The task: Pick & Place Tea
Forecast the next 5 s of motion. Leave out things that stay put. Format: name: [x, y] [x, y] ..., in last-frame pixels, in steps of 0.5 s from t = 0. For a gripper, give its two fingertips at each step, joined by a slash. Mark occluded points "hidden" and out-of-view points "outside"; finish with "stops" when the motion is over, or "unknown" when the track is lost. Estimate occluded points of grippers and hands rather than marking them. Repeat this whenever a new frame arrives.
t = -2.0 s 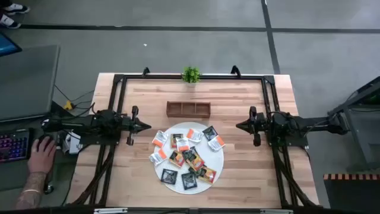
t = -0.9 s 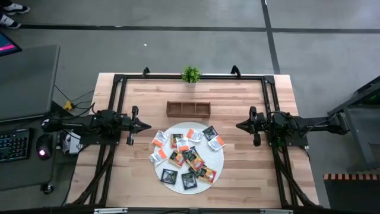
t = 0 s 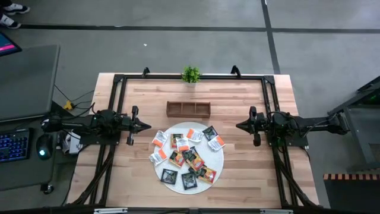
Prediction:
robot's right gripper: [236, 126]/[236, 126] [236, 126]/[236, 126] [236, 126]/[236, 126] [236, 126]/[236, 126] [236, 126]/[236, 125] [236, 127]/[235, 124] [235, 129]/[236, 119] [231, 136]/[231, 127] [218, 145]/[219, 135] [217, 142]/[219, 131] [219, 159]/[220, 148]

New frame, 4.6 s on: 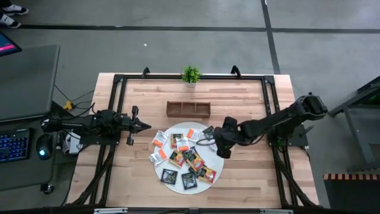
white and orange tea packet: [217, 143] [217, 143] [217, 143] [217, 143] [216, 143] [216, 142] [215, 142] [212, 140] [200, 131] [194, 111] [190, 98]
robot's right gripper: [217, 144]/[219, 134] [218, 159]/[220, 148] [213, 158]/[216, 147] [214, 152]/[217, 142] [214, 151]/[217, 141] [212, 152]/[215, 144] [213, 150]/[214, 147] [212, 147]/[212, 147] [196, 136]/[196, 136] [193, 111]/[193, 111] [186, 101]/[186, 101]

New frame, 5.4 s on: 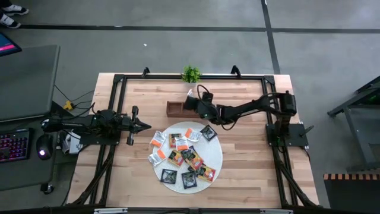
white and orange tea packet: [191, 96] [191, 99] [186, 104] stops
robot's right gripper: [188, 98]/[188, 98] [187, 101]/[187, 101] [180, 106]/[180, 106] [184, 104]/[184, 104] [187, 104]/[187, 104] [187, 105]/[187, 105] [184, 104]/[188, 105] [182, 100]/[188, 101] [186, 113]/[191, 108] [199, 142]/[200, 134] [198, 147]/[197, 140]

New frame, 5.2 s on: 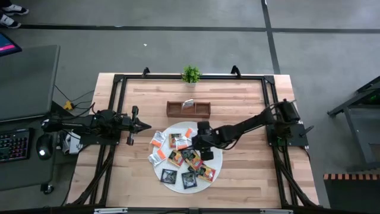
robot's right gripper: [196, 145]/[196, 138] [196, 144]/[195, 137] [197, 144]/[196, 137] [196, 144]/[195, 137] [196, 143]/[196, 141] [194, 137]/[194, 137] [194, 127]/[194, 127] [195, 117]/[195, 117] [189, 112]/[189, 112] stops

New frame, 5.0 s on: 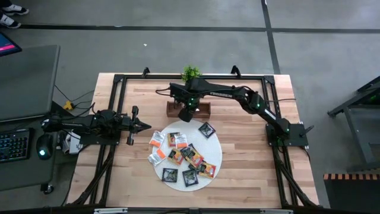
robot's right gripper: [191, 110]/[191, 110] [191, 108]/[191, 108] [191, 109]/[191, 109] [191, 108]/[191, 108] [190, 106]/[192, 102] [188, 100]/[191, 96] [188, 89]/[191, 85] [186, 120]/[188, 115] [193, 131]/[195, 125] [199, 145]/[200, 139] [192, 156]/[192, 150]

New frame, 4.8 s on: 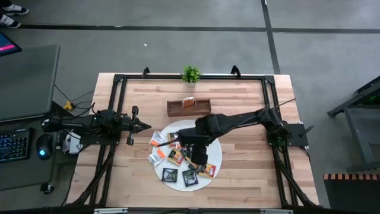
white and orange tea packet: [180, 141] [180, 141] [180, 141] [180, 141] [180, 141] [180, 140] [179, 139] [179, 136] [183, 127] hidden [187, 106]
robot's right gripper: [196, 150]/[197, 144] [189, 153]/[190, 148] [186, 136]/[188, 131] [182, 138]/[183, 131] [183, 139]/[183, 132] [182, 139]/[183, 133] [183, 138]/[184, 135] [183, 136]/[183, 136] [188, 119]/[188, 119] [193, 102]/[193, 102] [191, 103]/[191, 103]

